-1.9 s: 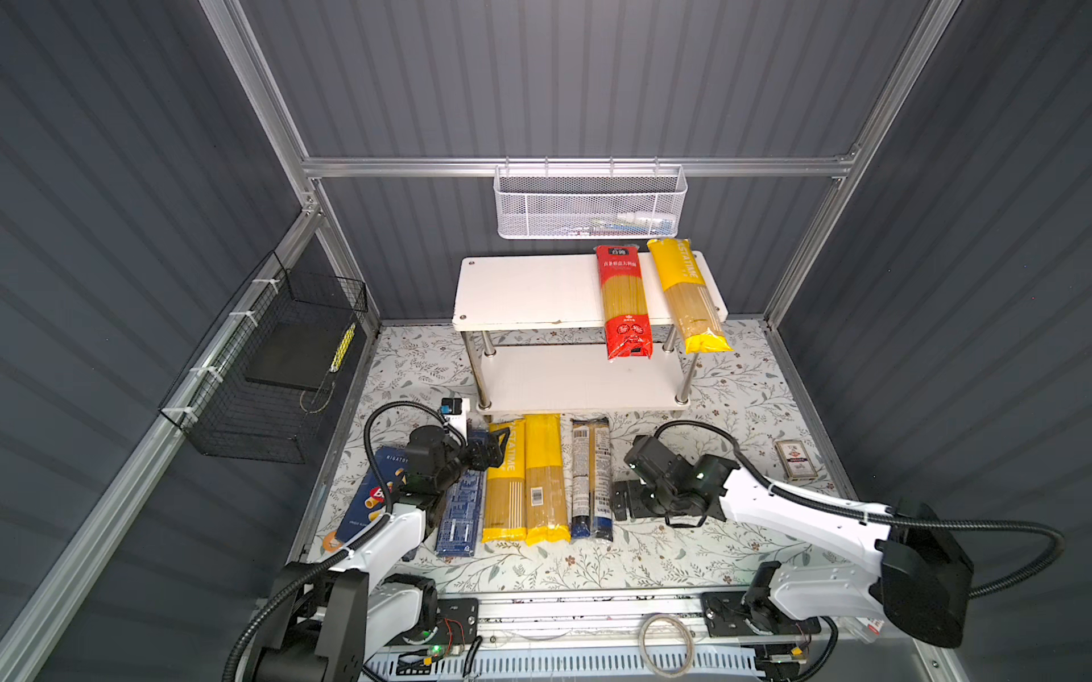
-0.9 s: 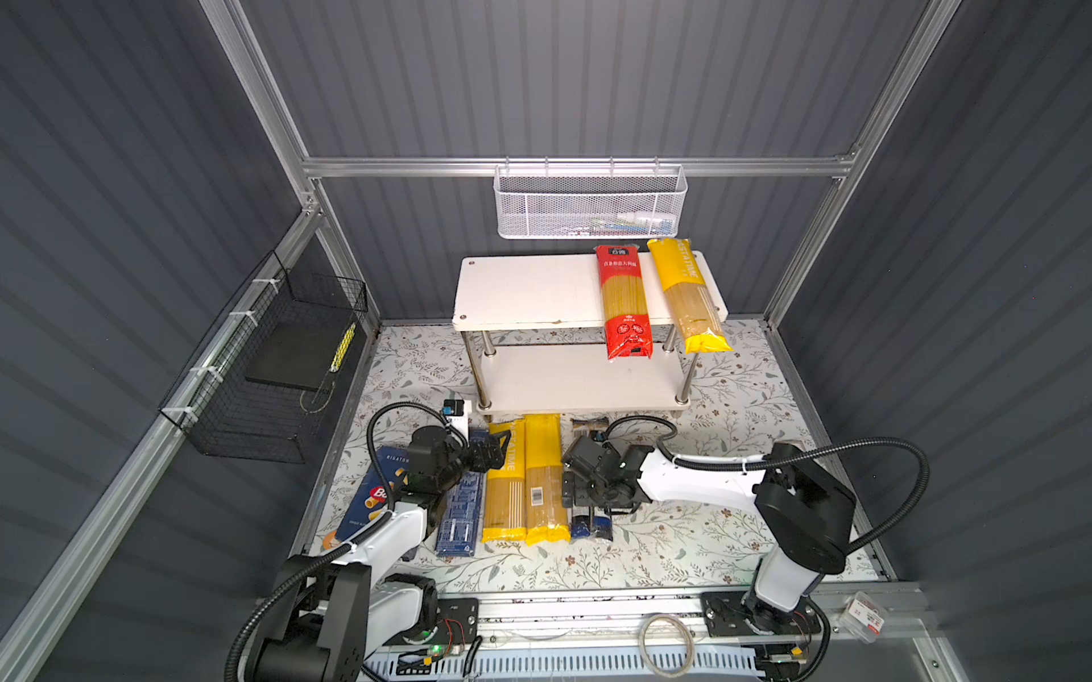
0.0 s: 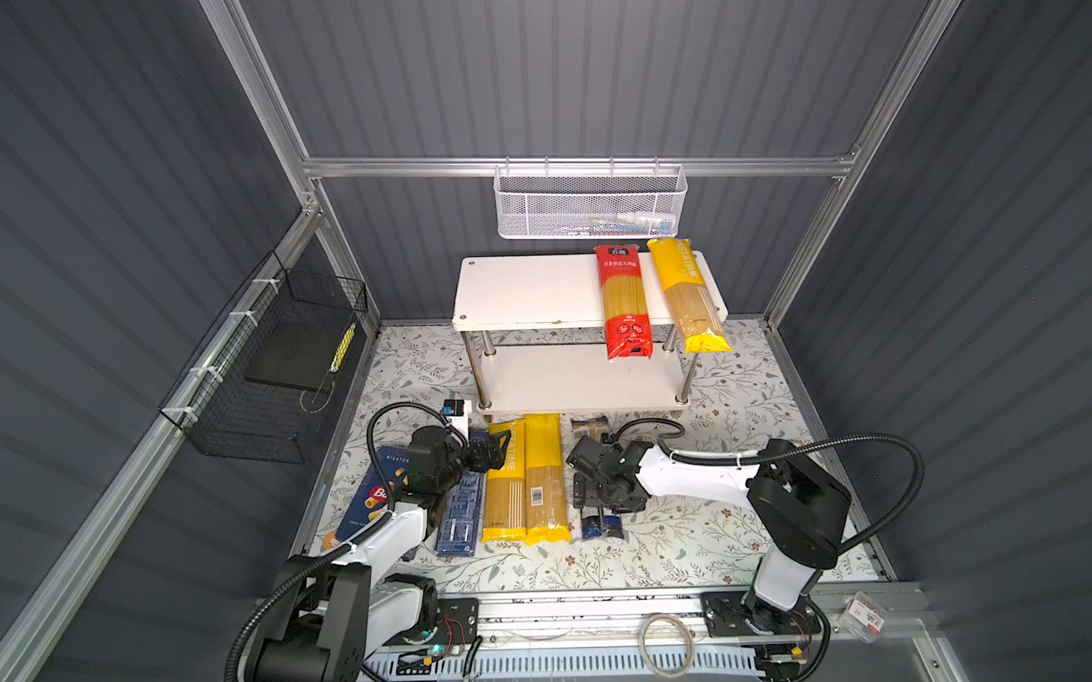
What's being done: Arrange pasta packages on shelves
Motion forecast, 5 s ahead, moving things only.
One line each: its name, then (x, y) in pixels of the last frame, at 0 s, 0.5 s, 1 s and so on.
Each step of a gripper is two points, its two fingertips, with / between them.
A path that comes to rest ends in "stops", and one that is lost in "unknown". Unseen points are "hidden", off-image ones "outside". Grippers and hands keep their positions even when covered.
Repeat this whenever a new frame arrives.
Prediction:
right gripper: (573, 474)/(575, 506) (575, 473)/(575, 504) (578, 475)/(579, 504) (584, 477)/(587, 505) (589, 483)/(591, 506) (594, 489)/(597, 510) (590, 488)/(593, 516) (581, 483)/(582, 515) (577, 477)/(578, 509) (575, 476)/(577, 507) (585, 481)/(588, 505)

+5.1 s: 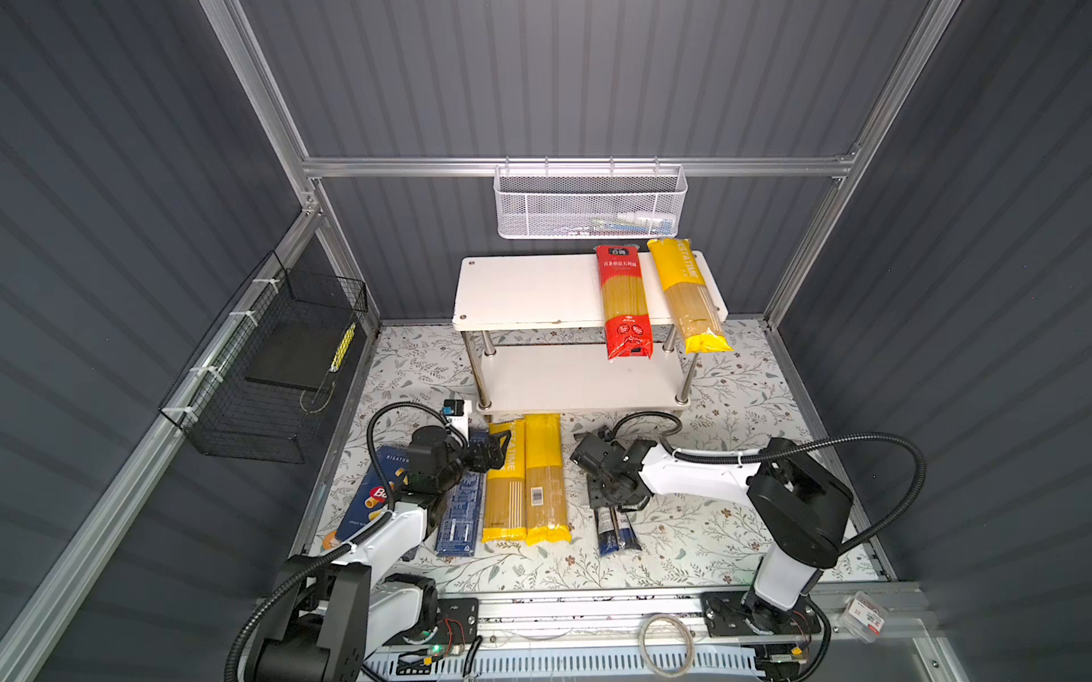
blue and white spaghetti bag: (606, 491) (602, 491) (599, 491) (584, 476) (563, 448) (561, 407) (563, 355) (563, 317) (561, 295) (567, 280) (559, 287)
right gripper: (587, 483)/(590, 505) (589, 487)/(593, 504) (589, 489)/(594, 503) (573, 477)/(580, 489) (556, 450)/(561, 462) (552, 408)/(558, 420) (554, 358)/(559, 370) (553, 319)/(558, 331) (551, 300)/(556, 312) (555, 281)/(560, 293) (547, 290)/(555, 311)

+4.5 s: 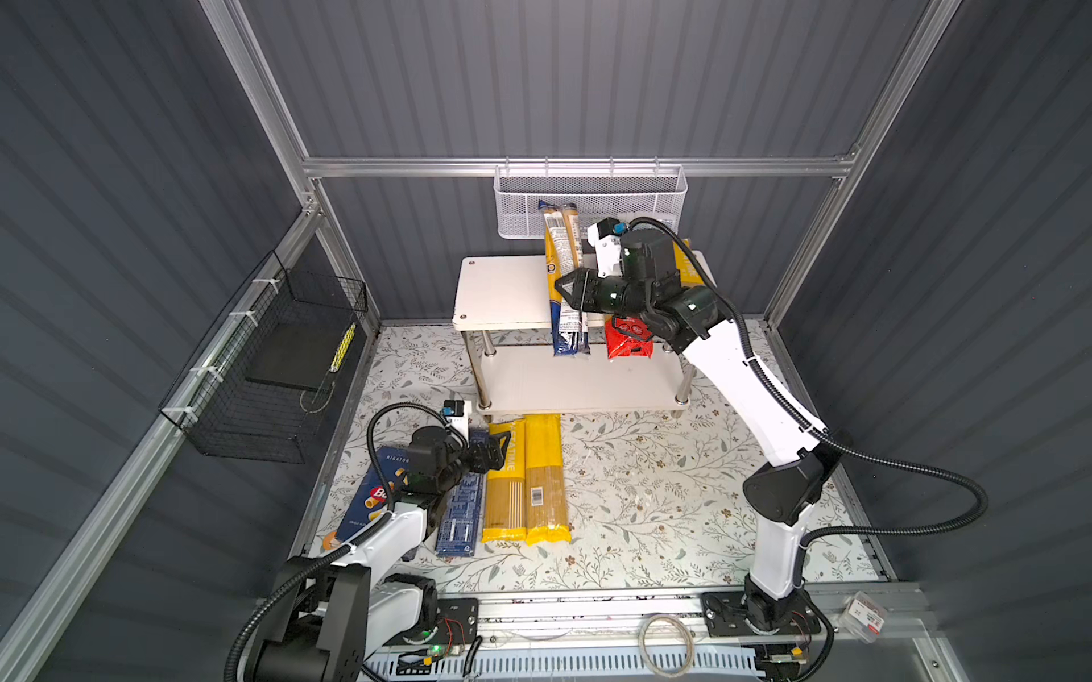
blue and white spaghetti bag: (567, 280) (559, 287) (552, 295) (548, 300) stops
left gripper: (510, 433)/(502, 465) (510, 433)/(502, 465) (510, 433)/(502, 465) (510, 433)/(501, 465) (510, 432)/(500, 465) (509, 431)/(500, 465) (506, 430)/(499, 464) (529, 441)/(523, 474) (557, 459)/(553, 492) (573, 469)/(569, 502) (580, 473)/(575, 504)
right gripper: (555, 281)/(560, 293) (547, 290)/(555, 311) (539, 298)/(550, 329) (535, 309)/(549, 345) (539, 323)/(551, 359) (527, 335)/(544, 367) (547, 353)/(569, 386) (604, 403)/(628, 444) (657, 427)/(670, 468) (682, 428)/(684, 465) (692, 428)/(691, 465)

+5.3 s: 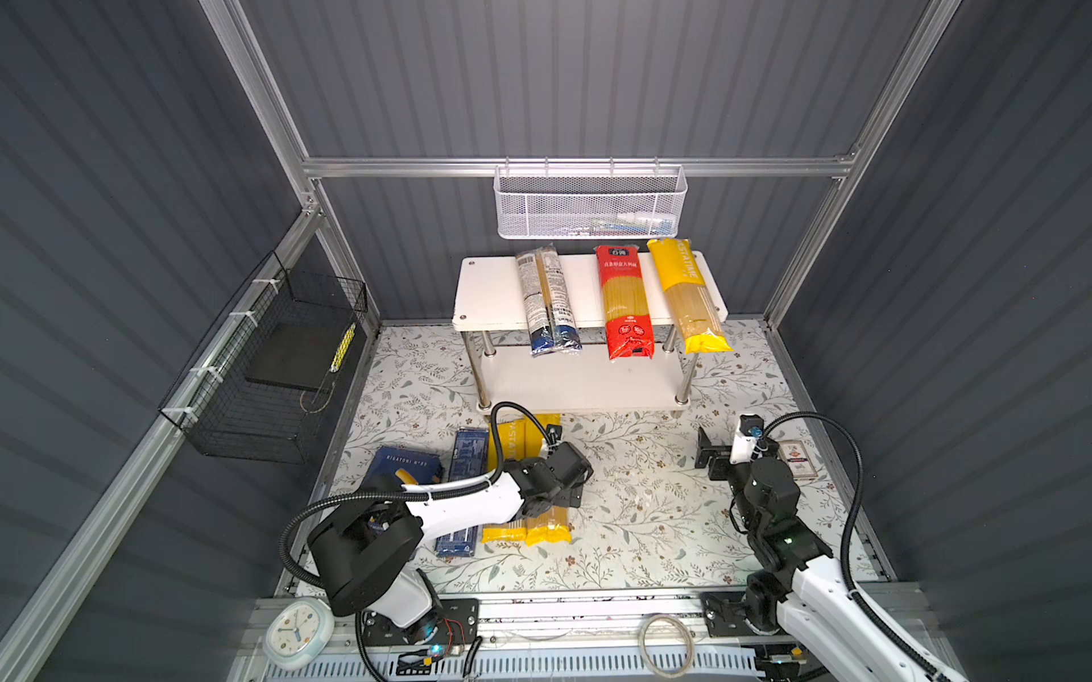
yellow spaghetti bag with barcode: (544, 479) (544, 479) (544, 479) (551, 478) (559, 476) (564, 475) (566, 475) (559, 478) (542, 480) (521, 467) (501, 457)
left gripper: (584, 476)/(578, 506) (585, 476)/(580, 506) (582, 472)/(577, 501) (586, 470)/(581, 499) (590, 468)/(585, 496) (591, 471)/(586, 493) (588, 478)/(583, 492) (581, 484)/(576, 498) (562, 486)/(557, 503) (543, 476)/(538, 495) (524, 468)/(518, 488)

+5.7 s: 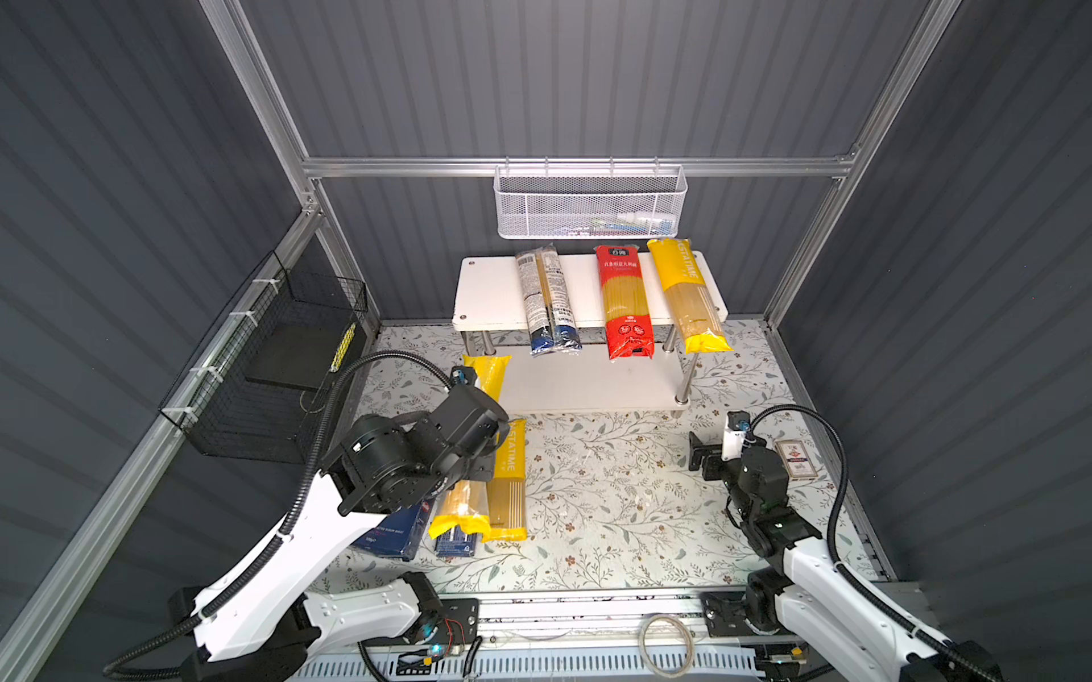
yellow spaghetti bag with barcode: (473, 445) (473, 433) (483, 361) (489, 327) (495, 300) stops
left gripper: (497, 459)/(490, 479) (497, 447)/(490, 469) (508, 375)/(502, 397) (509, 332)/(504, 355) (511, 295)/(506, 319) (515, 278)/(513, 309) (514, 265)/(514, 303) (500, 282)/(500, 324) (496, 308)/(496, 350) (489, 318)/(491, 360) (459, 338)/(464, 382)

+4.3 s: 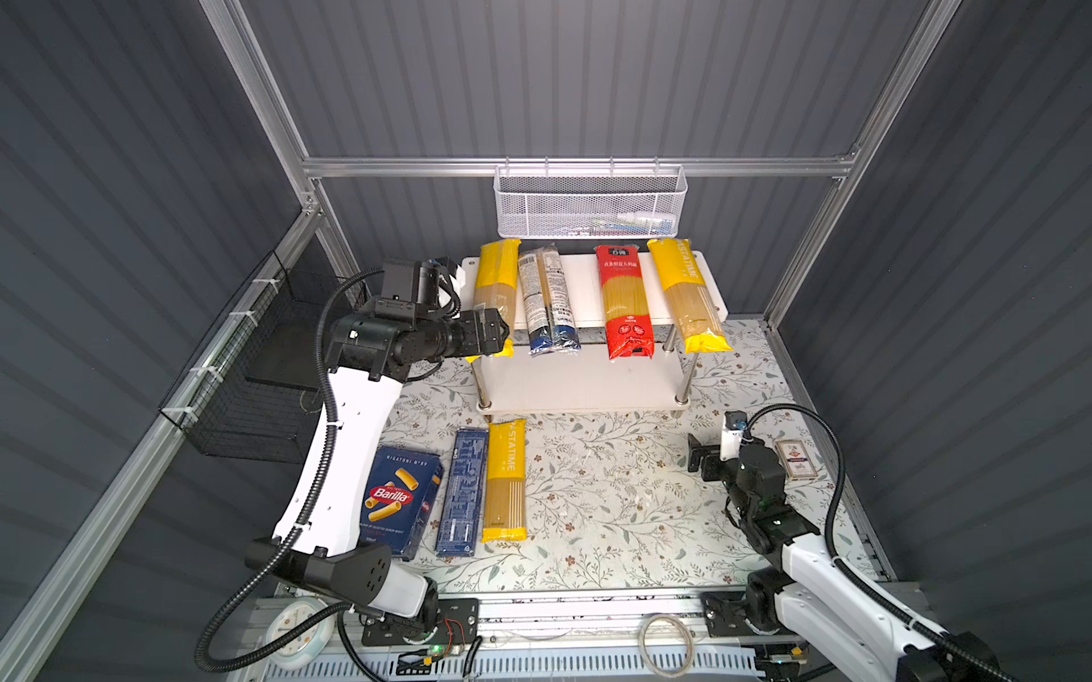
yellow spaghetti bag with lettering: (505, 481) (505, 481) (505, 481) (505, 481) (505, 481) (505, 481) (505, 481) (505, 481) (505, 481) (525, 478) (548, 483)
left gripper: (502, 310)/(502, 351) (471, 330)/(475, 373) (454, 366)/(461, 407) (460, 403)/(466, 441) (478, 429)/(482, 464) (496, 444)/(500, 476) (516, 450)/(518, 481) (523, 455)/(525, 486) (527, 459)/(528, 490) (550, 456)/(551, 487) (573, 462)/(573, 493)
right gripper: (689, 435)/(689, 471) (687, 427)/(692, 466) (678, 435)/(690, 476) (665, 449)/(685, 489) (643, 463)/(668, 498) (623, 469)/(649, 501) (618, 469)/(641, 500) stops

